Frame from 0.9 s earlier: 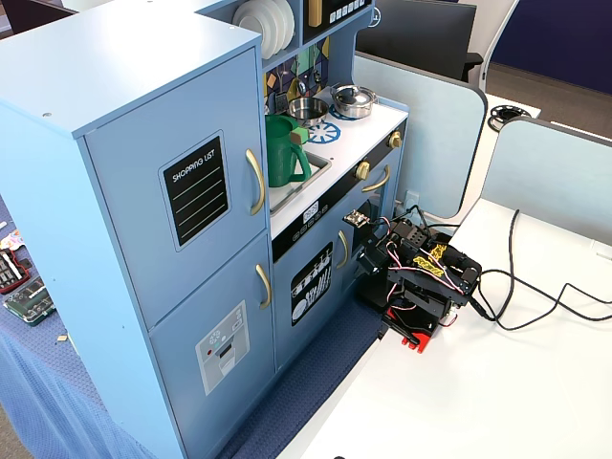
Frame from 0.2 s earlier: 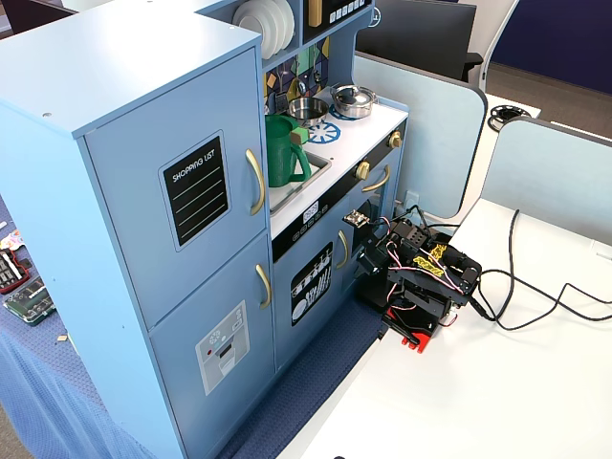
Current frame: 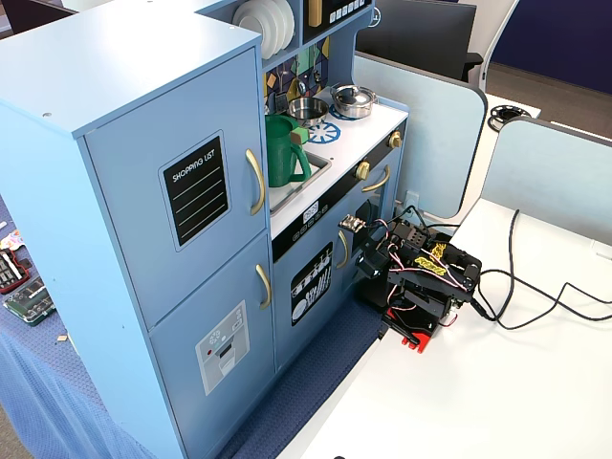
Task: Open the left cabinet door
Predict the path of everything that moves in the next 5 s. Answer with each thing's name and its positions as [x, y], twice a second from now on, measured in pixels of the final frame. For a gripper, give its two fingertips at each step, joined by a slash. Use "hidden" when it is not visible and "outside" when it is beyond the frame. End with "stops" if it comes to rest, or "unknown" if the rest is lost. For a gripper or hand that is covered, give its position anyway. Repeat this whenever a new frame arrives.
blue cabinet door with shopping list: [188, 181] [188, 181] [188, 181] [188, 181] [192, 183] [199, 187] [206, 192] [207, 192] [207, 191] [213, 199] [223, 211]
gripper: [364, 277]/[363, 277] [328, 257]/[327, 258] [291, 208]/[287, 220] [277, 186]/[275, 206] [255, 183]/[253, 203] [255, 204]/[259, 226] [283, 201]/[289, 222] [307, 174]/[306, 192] [290, 167]/[286, 181] [268, 178]/[267, 191] [273, 214]/[278, 230]

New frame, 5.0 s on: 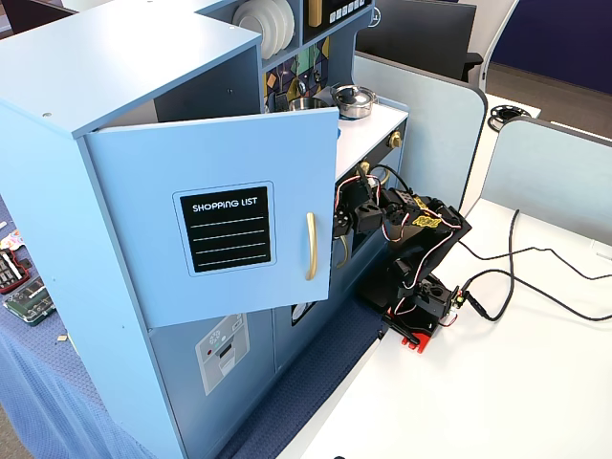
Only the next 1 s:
gripper: [273, 215]/[278, 230] [297, 194]/[294, 205] [343, 239]/[338, 243]

